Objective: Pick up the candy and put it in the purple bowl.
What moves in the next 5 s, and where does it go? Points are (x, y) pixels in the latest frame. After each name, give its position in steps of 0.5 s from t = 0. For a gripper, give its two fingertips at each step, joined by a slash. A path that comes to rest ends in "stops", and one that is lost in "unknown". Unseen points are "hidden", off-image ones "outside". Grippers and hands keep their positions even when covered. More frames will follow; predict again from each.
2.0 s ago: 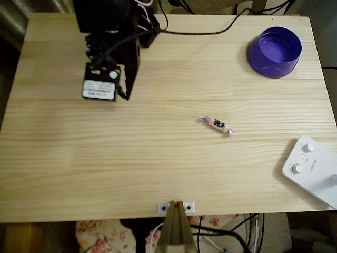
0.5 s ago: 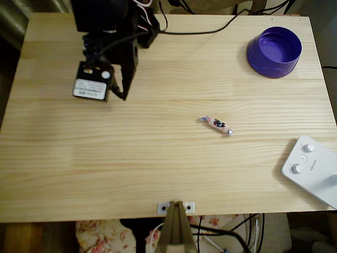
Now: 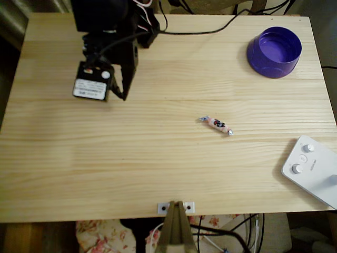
gripper: (125, 100)/(125, 100) (123, 100)/(123, 100) (122, 100)/(122, 100) (119, 100)/(119, 100) (120, 100)/(120, 100) (123, 100)/(123, 100) (123, 100)/(123, 100) (123, 100)/(123, 100) (123, 100)/(123, 100) (121, 99)/(121, 99) (135, 102)/(135, 102)

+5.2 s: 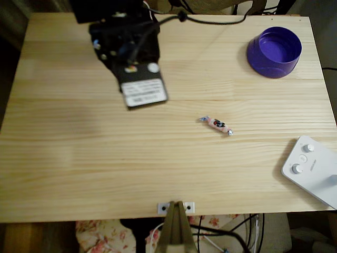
pink wrapped candy: (216, 125) (216, 125) (216, 125) (216, 125) (216, 125) (216, 125) (216, 125) (217, 125) (219, 119) (223, 105) (271, 39)
gripper: (147, 104)/(147, 104) (170, 107)/(170, 107) (208, 117)/(208, 117) (223, 109)/(216, 118) (232, 112)/(221, 124) (227, 120)/(215, 131) (224, 117)/(212, 127) (222, 119)/(211, 129) (219, 123)/(215, 126) (219, 111)/(215, 114) (280, 34)/(277, 39)

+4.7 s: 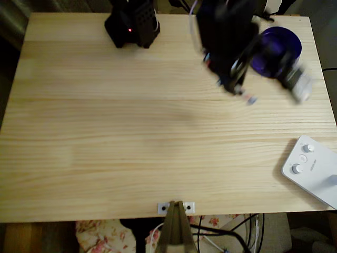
pink wrapped candy: (236, 91) (294, 4) (313, 5) (304, 16) (289, 33) (275, 49) stops
gripper: (240, 88)/(236, 92) outside outside/(320, 4) (314, 14)/(314, 19) (288, 29)/(288, 38) (287, 38)/(287, 39) (263, 52)/(263, 52) (165, 95)/(165, 95) (125, 98)/(125, 98) (125, 94)/(125, 94) (124, 94)/(124, 94)

